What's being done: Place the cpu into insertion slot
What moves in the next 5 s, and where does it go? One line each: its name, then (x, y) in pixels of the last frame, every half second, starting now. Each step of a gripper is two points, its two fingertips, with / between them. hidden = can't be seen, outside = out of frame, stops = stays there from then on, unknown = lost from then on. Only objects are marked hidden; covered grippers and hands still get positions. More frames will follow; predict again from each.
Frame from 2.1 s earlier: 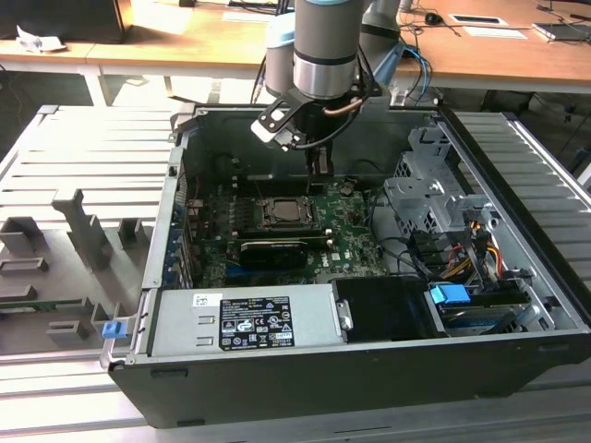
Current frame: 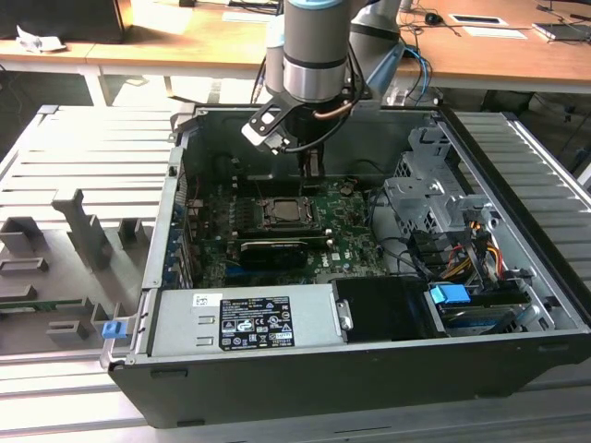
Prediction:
gripper: (307, 196)/(307, 196) (303, 197)/(303, 196) (298, 197)/(298, 197) (294, 197)/(294, 197) (291, 197)/(291, 197) (291, 197)/(291, 196) (291, 196)/(291, 196) (292, 195)/(292, 195) (292, 193)/(292, 193) stops

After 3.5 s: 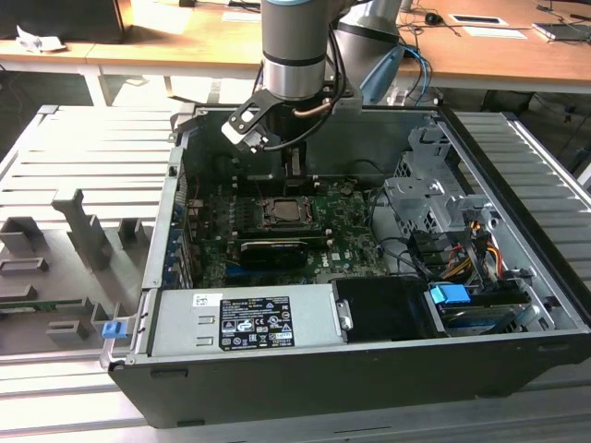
gripper: (292, 195)/(292, 195) (292, 193)/(292, 193) (292, 191)/(292, 190) (292, 189)/(292, 188) (292, 188)/(292, 188) (292, 184)/(292, 184) stops

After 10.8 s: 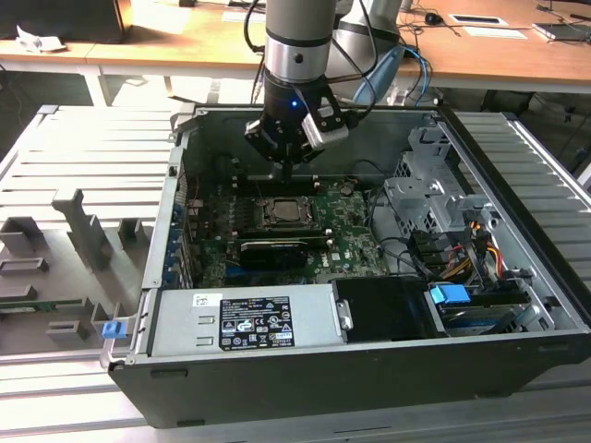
thin metal socket lever: (259, 191) (259, 191) (259, 191) (259, 191) (259, 191) (259, 191) (259, 191) (264, 188) (276, 190) (281, 190) (281, 190)
gripper: (285, 181)/(285, 181) (280, 181)/(280, 181) (276, 180)/(276, 180) (271, 180)/(271, 180) (255, 181)/(254, 181) (245, 184)/(245, 184) (243, 181)/(242, 181) (256, 175)/(255, 175) (276, 179)/(275, 179) (276, 181)/(275, 181) (280, 183)/(280, 183)

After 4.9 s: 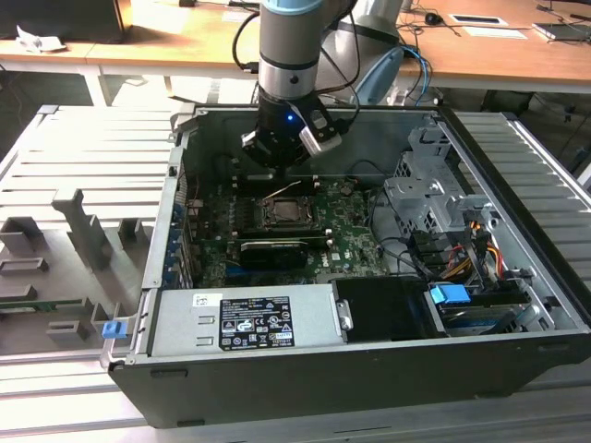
gripper: (279, 183)/(279, 183) (286, 185)/(285, 185) (291, 188)/(291, 188) (292, 191)/(292, 191) (292, 193)/(292, 193) (292, 194)/(292, 194) (292, 193)/(292, 193) (292, 196)/(292, 196) (292, 196)/(292, 196) (293, 188)/(293, 188) (293, 190)/(293, 190)

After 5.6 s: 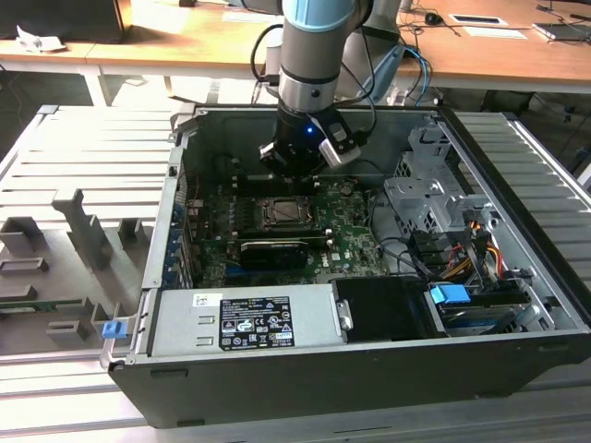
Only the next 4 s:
gripper: (294, 192)/(293, 192) (294, 191)/(294, 191) (296, 195)/(295, 195) (297, 210)/(297, 210) (290, 217)/(289, 218) (280, 221)/(280, 221) (279, 225)/(278, 225) (273, 225)/(273, 225) (269, 226)/(269, 226)

